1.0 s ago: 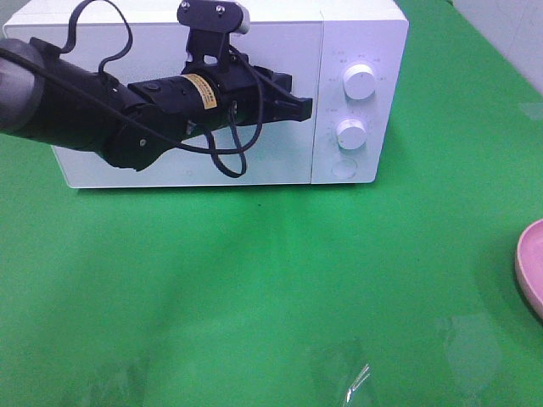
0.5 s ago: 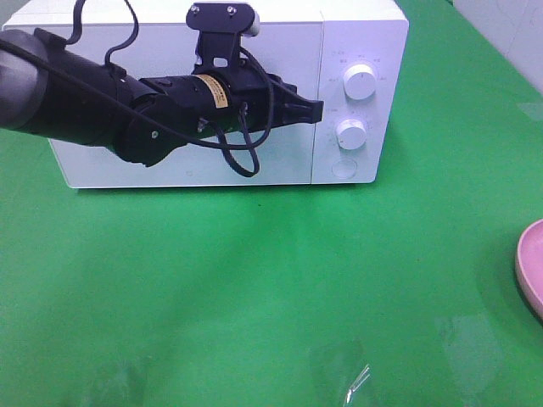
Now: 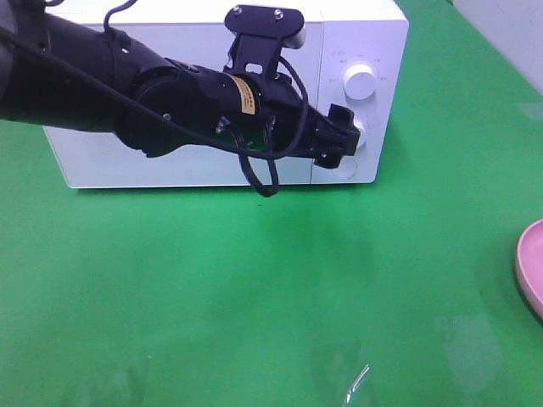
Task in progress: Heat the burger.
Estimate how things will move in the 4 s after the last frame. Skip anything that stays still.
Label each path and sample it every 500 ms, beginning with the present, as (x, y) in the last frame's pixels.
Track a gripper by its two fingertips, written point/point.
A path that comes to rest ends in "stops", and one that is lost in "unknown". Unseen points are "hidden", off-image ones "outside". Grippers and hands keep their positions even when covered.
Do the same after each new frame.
black robot gripper: (335, 163)/(314, 131) (288, 211)/(228, 178) (186, 198)/(99, 172) outside outside outside outside outside outside

